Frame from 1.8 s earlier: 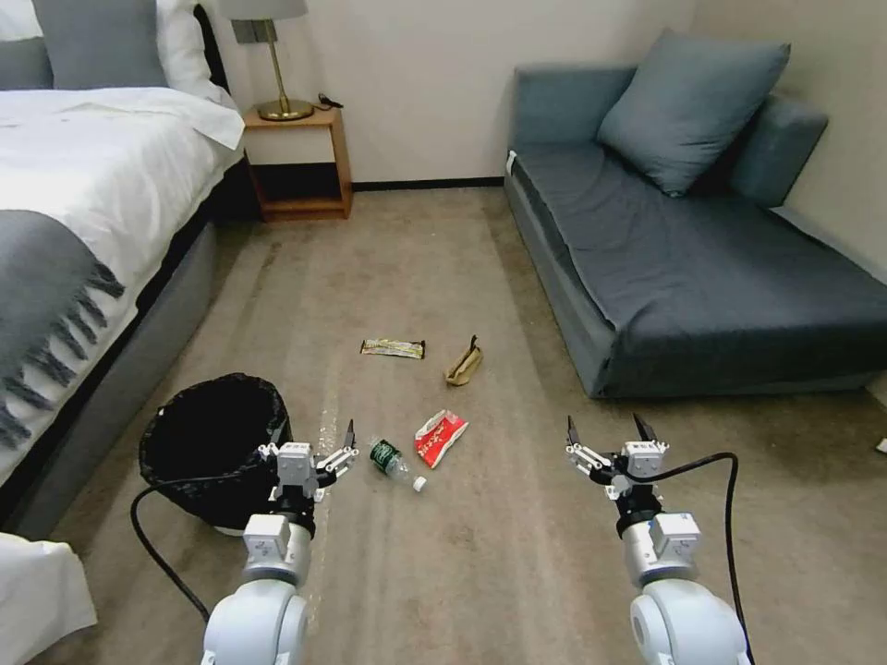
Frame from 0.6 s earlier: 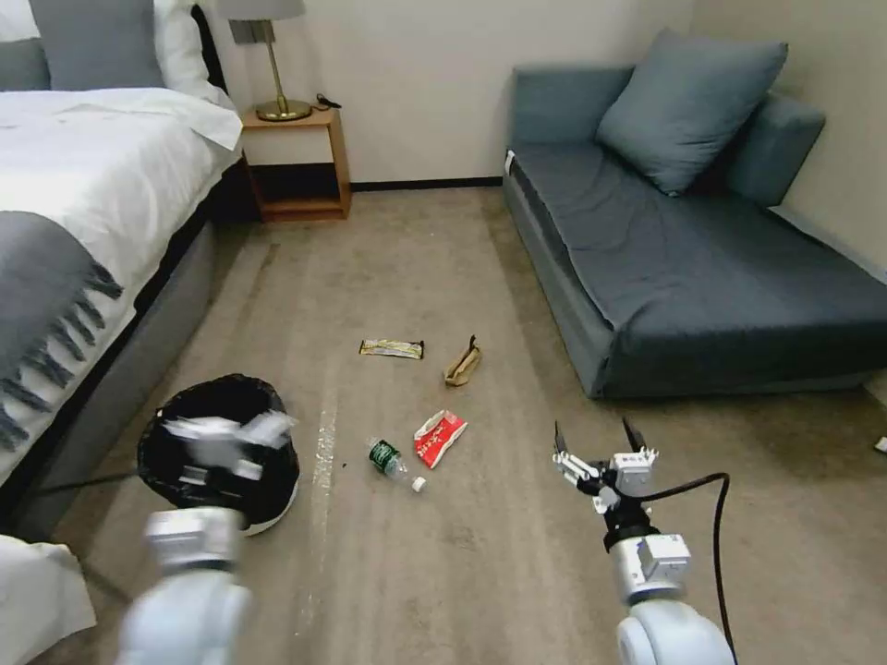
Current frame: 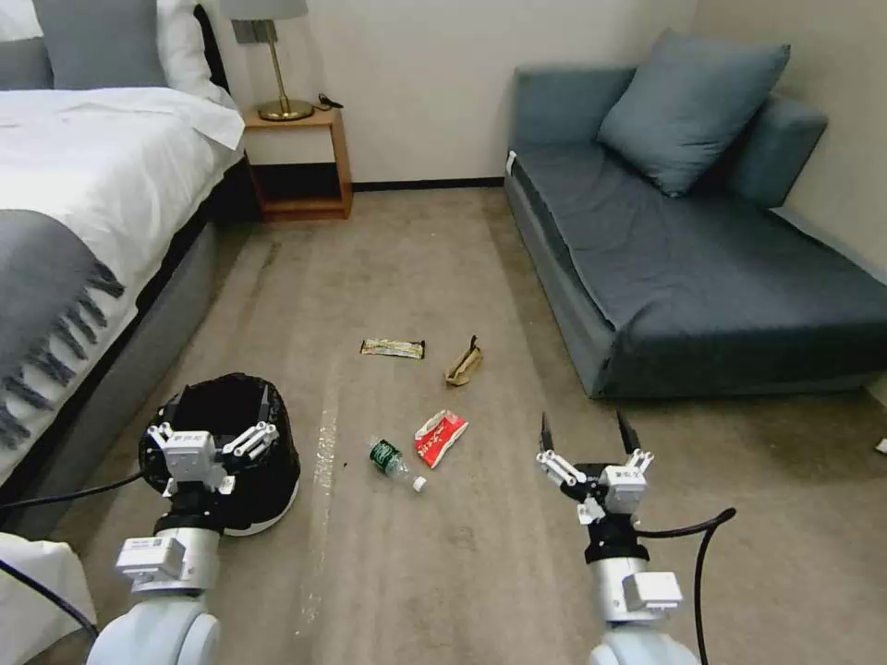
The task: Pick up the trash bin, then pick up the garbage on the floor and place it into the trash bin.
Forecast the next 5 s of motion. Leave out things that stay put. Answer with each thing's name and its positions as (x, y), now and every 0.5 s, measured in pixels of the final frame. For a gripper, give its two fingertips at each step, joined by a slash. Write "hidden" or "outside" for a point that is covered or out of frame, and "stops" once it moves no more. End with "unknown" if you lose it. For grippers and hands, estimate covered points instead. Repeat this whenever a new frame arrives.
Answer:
trash bin with black liner: (219, 452) (219, 452) (219, 452) (219, 452) (219, 452) (219, 452) (222, 450) (230, 447) (234, 445) (217, 446) (200, 447)
red and white snack bag: (439, 438) (439, 438) (439, 438) (439, 438) (439, 438) (439, 438) (439, 438) (439, 438) (439, 441) (439, 459) (438, 477)
plastic bottle with green label: (395, 464) (395, 464) (395, 464) (395, 464) (395, 464) (395, 464) (395, 464) (395, 464) (394, 468) (392, 488) (389, 509)
brown paper bag: (464, 364) (464, 364) (464, 364) (464, 364) (464, 364) (464, 364) (464, 364) (464, 364) (464, 367) (464, 380) (464, 392)
yellow and silver wrapper: (392, 348) (392, 348) (392, 348) (392, 348) (392, 348) (392, 348) (392, 348) (392, 348) (392, 350) (390, 362) (388, 373)
robot's left gripper: (192, 394)/(270, 394) (178, 405)/(251, 401) (161, 417)/(222, 416) (118, 425)/(178, 419) (117, 413)/(174, 407) (144, 429)/(186, 424) (163, 435)/(176, 433) (172, 413)/(176, 412) (176, 409)/(179, 409) (138, 413)/(141, 413) (137, 414)/(140, 414)
robot's right gripper: (623, 410)/(550, 410) (625, 402)/(554, 400) (633, 405)/(564, 401) (633, 417)/(564, 412) (634, 416)/(564, 412) (633, 414)/(564, 410) (634, 416)/(564, 412) (633, 419)/(563, 417) (611, 444)/(544, 448) (580, 457)/(517, 467) (582, 464)/(520, 476)

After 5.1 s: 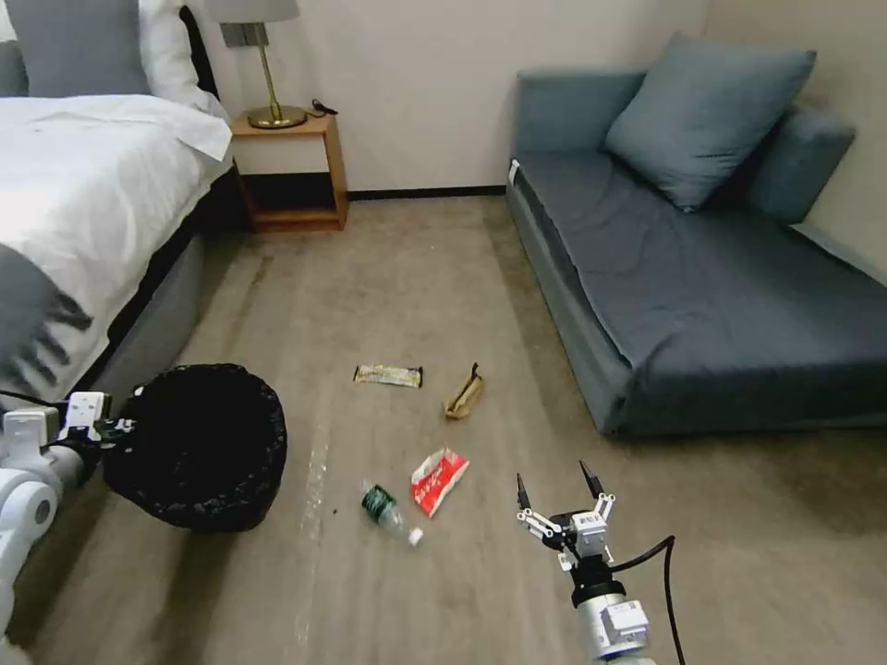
trash bin with black liner: (197, 447) (196, 450) (193, 463) (187, 490) (184, 513) (192, 523) (197, 529) (201, 529) (206, 528) stops
red and white snack bag: (438, 481) (437, 527) (437, 556) (437, 556) (436, 555) (434, 552) (434, 545) (394, 504) (292, 445) (208, 487) (229, 533)
plastic bottle with green label: (388, 513) (382, 566) (378, 598) stops
brown paper bag: (464, 395) (465, 428) (466, 447) stops
yellow and silver wrapper: (388, 375) (384, 404) (381, 421) stops
robot's left gripper: (137, 414)/(140, 414) (137, 419)/(139, 419) (137, 427)/(139, 427) (133, 448)/(135, 448) (119, 483)/(122, 482) (129, 489)/(132, 489) (137, 493)/(139, 493) (138, 492)/(141, 492) (144, 490)/(147, 490) stops
robot's right gripper: (582, 465)/(520, 477) (570, 470)/(509, 485) (486, 513)/(449, 566) (460, 492)/(458, 549) (429, 505)/(439, 557) (427, 522)/(437, 550) (436, 537)/(436, 539) (433, 471)/(433, 471) (268, 426)/(268, 427) (205, 459)/(197, 466) (241, 450)/(200, 484)

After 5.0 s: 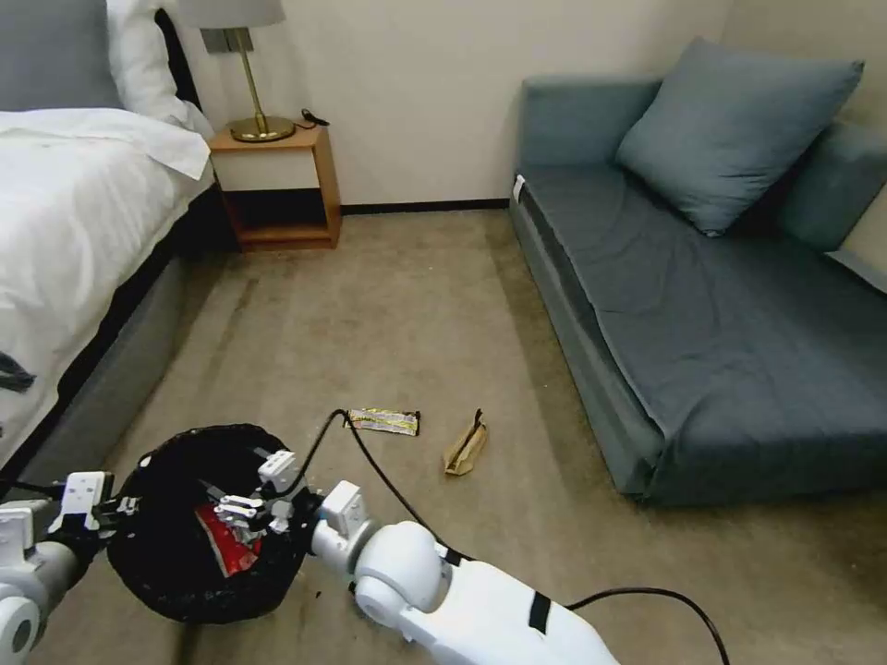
trash bin with black liner: (208, 524) (183, 515) (166, 519) (162, 517) (160, 513) (160, 512) (172, 518) (187, 517) stops
red and white snack bag: (229, 533) (205, 528) (190, 531) (187, 528) (185, 524) (186, 523) (198, 527) (213, 525) stops
plastic bottle with green label: (378, 598) (378, 598) (378, 598) (378, 598) (376, 608) (377, 605) (386, 521) (322, 424) (152, 446) (161, 454) (197, 512)
robot's left gripper: (145, 487)/(147, 487) (112, 482)/(115, 482) (97, 487)/(99, 487) (91, 483)/(94, 483) (88, 480)/(90, 479) (89, 480)/(92, 479) (101, 486)/(103, 486) (117, 485)/(120, 485) (119, 487)/(122, 486) (126, 484)/(128, 484) (126, 483)/(129, 483)
robot's right gripper: (241, 450)/(200, 484) (402, 468)/(356, 506) (402, 534)/(360, 575) (390, 559)/(353, 606) (369, 589)/(340, 630) (364, 594)/(354, 608) (395, 508)/(386, 515) (311, 410)/(298, 417) (150, 438)/(133, 450) (174, 438)/(135, 464) (256, 411)/(189, 454)

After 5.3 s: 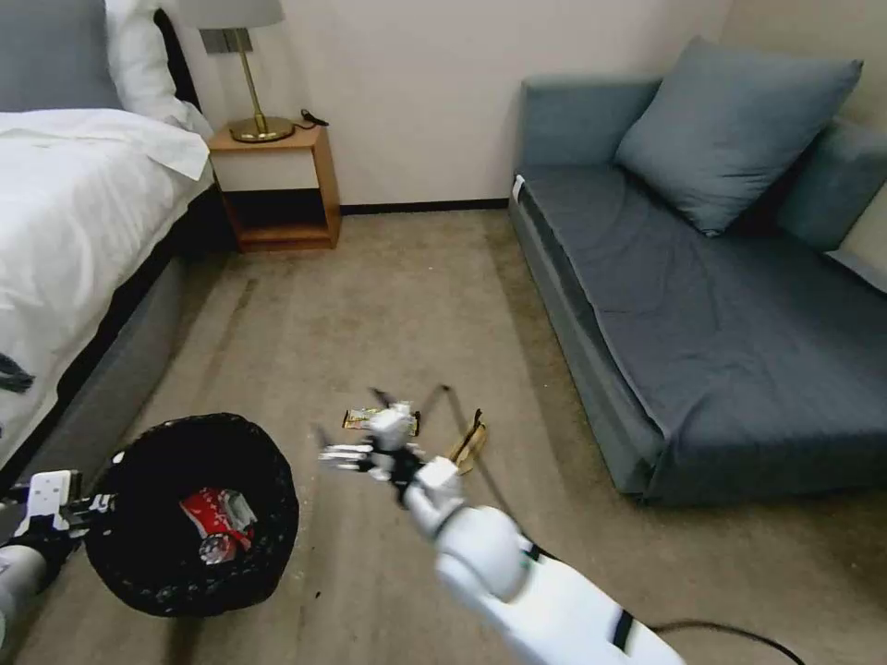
plastic bottle with green label: (219, 546) (213, 549) (208, 552) (207, 552) (205, 554) (203, 556) (202, 556) (202, 557) (206, 559) stops
brown paper bag: (466, 447) (466, 459) (466, 475) (466, 509) (466, 529) (465, 530) (464, 531) (426, 517) (333, 480) (241, 443) (213, 469)
yellow and silver wrapper: (381, 421) (379, 431) (376, 445) (372, 473) (370, 490) stops
robot's right gripper: (371, 390)/(315, 424) (448, 412)/(394, 442) (448, 427)/(395, 460) (450, 455)/(400, 489) (476, 503)/(426, 514) (486, 512)/(439, 519) (483, 522)/(454, 526) (468, 526)/(465, 527) (444, 466)/(444, 466) (306, 410)/(306, 410) (192, 452)/(189, 454)

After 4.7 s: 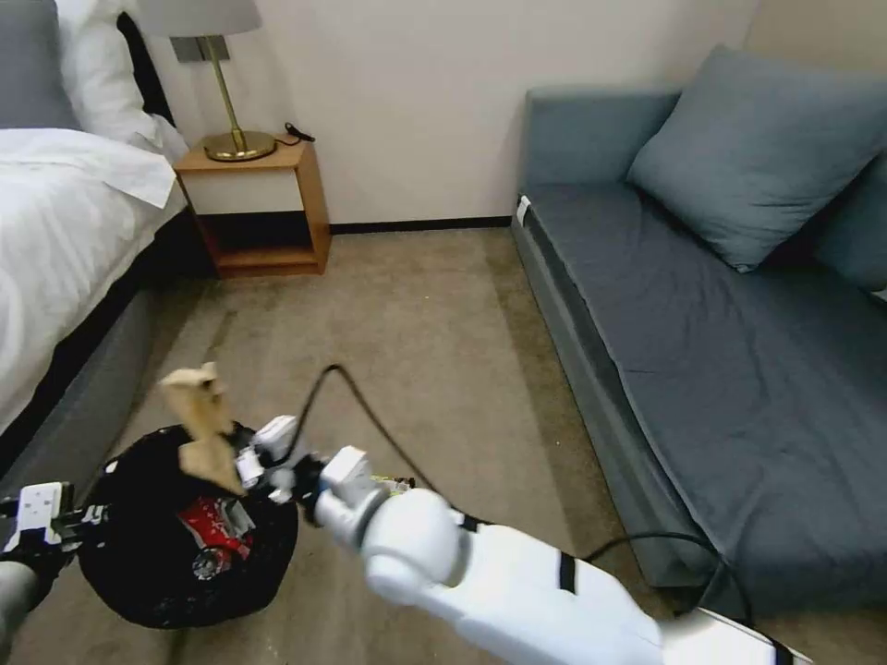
trash bin with black liner: (188, 525) (188, 524) (183, 520) (159, 518) (166, 517) (164, 513) (164, 511) (152, 508) (155, 507) (163, 505) (167, 503)
red and white snack bag: (216, 528) (214, 527) (209, 523) (188, 521) (195, 519) (193, 515) (193, 515) (182, 510) (187, 508) (194, 506) (197, 505)
plastic bottle with green label: (211, 562) (208, 563) (201, 563) (179, 564) (183, 562) (182, 557) (180, 556) (169, 552) (173, 551) (181, 549) (185, 547)
brown paper bag: (204, 428) (220, 496) (223, 526) (204, 531) (209, 529) (206, 525) (205, 524) (196, 519) (200, 518) (207, 516) (210, 514)
yellow and silver wrapper: (370, 490) (370, 490) (370, 490) (370, 490) (369, 497) (364, 531) (363, 561) (360, 573) (359, 575) (359, 575) (365, 561)
robot's left gripper: (114, 493)/(117, 492) (115, 494)/(118, 493) (115, 491)/(118, 491) (81, 493)/(84, 493) (88, 491)/(91, 491) (86, 486)/(89, 486) (86, 487)/(89, 486) (68, 481)/(71, 480) (75, 481)/(78, 481) (85, 481)/(88, 480) (90, 481)/(92, 480)
robot's right gripper: (234, 431)/(234, 431) (198, 463)/(179, 481) (239, 446)/(183, 493) (408, 403)/(356, 445) (422, 421)/(370, 461) (420, 434)/(370, 475) (415, 452)/(368, 496) (405, 522)/(373, 572) (388, 541)/(362, 593) (385, 547)/(360, 598) (389, 561)/(370, 601)

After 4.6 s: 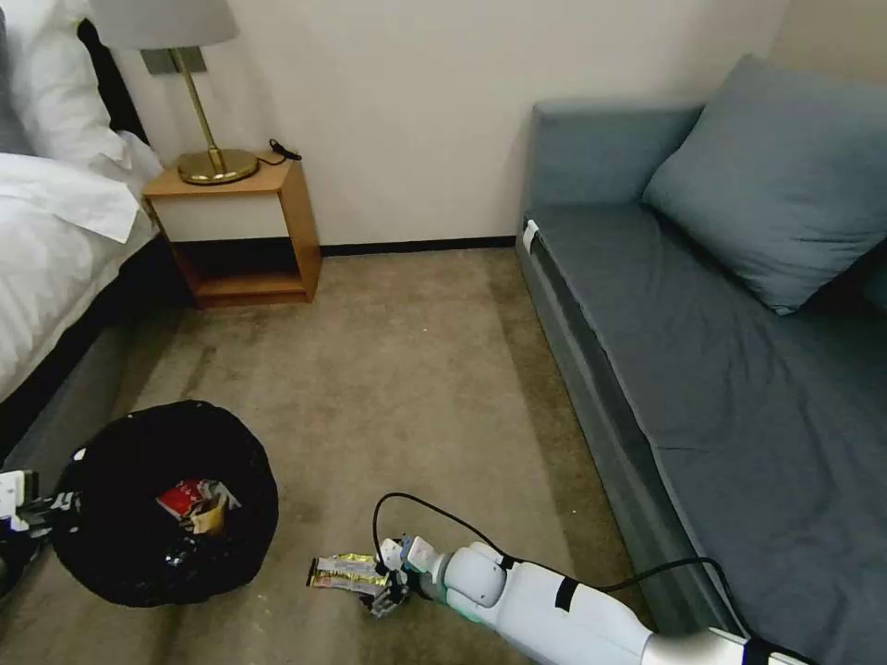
trash bin with black liner: (165, 504) (168, 502) (170, 501) (173, 499) (182, 500) (191, 502) (194, 503) (194, 504) (194, 504) (194, 500) (197, 495)
red and white snack bag: (195, 506) (198, 504) (200, 503) (202, 502) (212, 502) (221, 503) (224, 503) (224, 504) (223, 504) (222, 499) (226, 494)
plastic bottle with green label: (183, 549) (185, 547) (188, 545) (190, 543) (199, 545) (207, 547) (211, 548) (211, 548) (211, 549) (211, 543) (214, 538)
brown paper bag: (208, 515) (210, 514) (213, 513) (215, 511) (222, 512) (230, 514) (233, 514) (233, 515) (233, 515) (235, 511) (238, 507)
yellow and silver wrapper: (359, 575) (366, 557) (373, 540) (380, 522) (301, 488) (222, 453) (188, 445) (184, 455) (180, 465) hidden hidden
robot's left gripper: (87, 481)/(90, 481) (91, 481)/(93, 480) (95, 480)/(98, 479) (95, 476)/(98, 476) (105, 475)/(107, 475) (113, 477)/(116, 476) (122, 480)/(125, 479) (120, 481)/(123, 480) (118, 479)/(121, 478) (117, 477)/(120, 476) (122, 472)/(125, 472)
robot's right gripper: (387, 548)/(362, 599) (387, 564)/(371, 598) (379, 581)/(376, 588) (400, 535)/(400, 535) (410, 427)/(410, 427) (285, 425)/(285, 426) (185, 458)/(184, 458) (204, 452)/(185, 465) (234, 445)/(179, 486) (292, 396)/(234, 438) (464, 343)/(409, 368)

